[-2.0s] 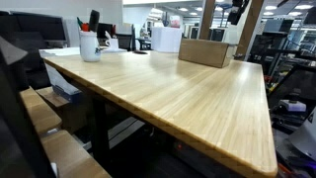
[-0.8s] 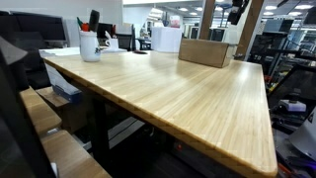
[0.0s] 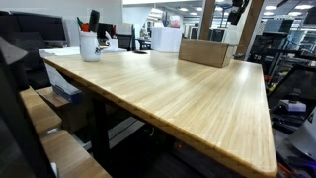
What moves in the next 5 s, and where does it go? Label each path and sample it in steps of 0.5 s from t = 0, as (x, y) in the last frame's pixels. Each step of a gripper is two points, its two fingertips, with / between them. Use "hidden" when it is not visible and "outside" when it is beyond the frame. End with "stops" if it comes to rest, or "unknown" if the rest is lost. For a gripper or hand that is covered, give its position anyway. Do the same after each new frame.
gripper: (234, 25)/(230, 23) (234, 25)/(230, 23) (234, 25)/(230, 23) (234, 25)/(230, 23) (234, 25)/(230, 23) (234, 25)/(230, 23) (234, 25)/(230, 23) (234, 25)/(230, 23) (231, 24)/(228, 21) (217, 20)/(209, 19) (215, 25)/(204, 27)

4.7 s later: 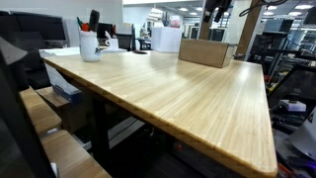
gripper: (216, 22)/(206, 23) (215, 28)/(204, 30) (217, 31)/(206, 36) (221, 33)/(210, 39) (223, 33)/(212, 40) (223, 35)/(213, 41) (222, 39)/(212, 46) (220, 43)/(213, 48) (218, 45)/(215, 47) stops

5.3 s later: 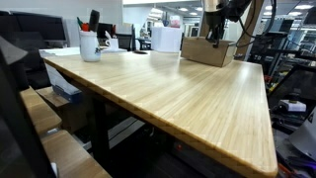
cardboard box: (208, 51) (209, 48) (210, 46) (211, 46) (211, 46) (209, 46) (208, 44) (209, 44) (210, 44) (212, 43) (214, 43)

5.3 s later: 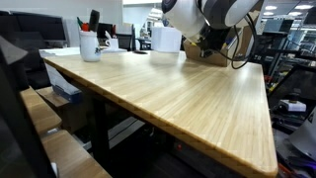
cardboard box: (215, 43) (216, 43) (216, 43) (215, 43) (213, 43) (212, 42) (212, 40) (212, 40) (214, 37) (216, 35) (217, 33)
yellow rectangular brick: (223, 46) (223, 45) (223, 45) (222, 45) hidden hidden hidden hidden (227, 49) (228, 50) (229, 53)
yellow curved brick: (194, 44) (195, 44) (195, 44) (194, 43) hidden hidden hidden hidden hidden (187, 53) (186, 58)
gripper: (216, 50)/(215, 51) (216, 50)/(216, 51) (216, 50)/(216, 51) (216, 49)/(216, 50) (216, 51)/(216, 52) (216, 55)/(216, 56) (218, 58)/(218, 58) (218, 58)/(218, 59) (220, 60)/(219, 61) (222, 62)/(221, 65) (223, 55)/(220, 67)

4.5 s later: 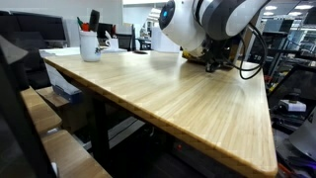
yellow rectangular brick: (228, 50) (229, 54) (230, 59) (229, 70) (228, 74) stops
gripper: (222, 61)/(221, 65) (223, 55)/(220, 67) (221, 48)/(216, 67) (222, 49)/(217, 67) (223, 39)/(218, 57) (225, 34)/(221, 48) (231, 28)/(232, 37) (235, 19)/(236, 26) (228, 15)/(225, 21) (221, 14)/(210, 17) (220, 15)/(208, 19)

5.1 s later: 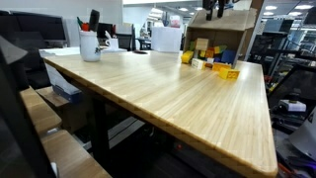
cardboard box: (218, 36) (216, 41) (217, 45) (217, 45) (216, 45) (212, 45) (202, 44) (198, 44) (198, 43) stops
yellow curved brick: (187, 57) (187, 57) (189, 57) (189, 57) (188, 57) (186, 57) (180, 55) (176, 55) stops
wooden block: (202, 44) (202, 44) (204, 44) (204, 44) (204, 44) (200, 44) (192, 43) (188, 43) (188, 42) (186, 44) (181, 53)
blue block: (228, 56) (228, 56) (230, 57) (230, 57) (230, 57) (225, 56) (215, 55) (211, 54) stops
gripper: (219, 17)/(209, 20) (217, 22)/(212, 24) (214, 27)/(214, 27) (214, 27)/(214, 27) (213, 27)/(213, 27) (210, 27)/(210, 27) (199, 26)/(199, 26) (195, 26)/(195, 26) (195, 26)/(194, 26) stops

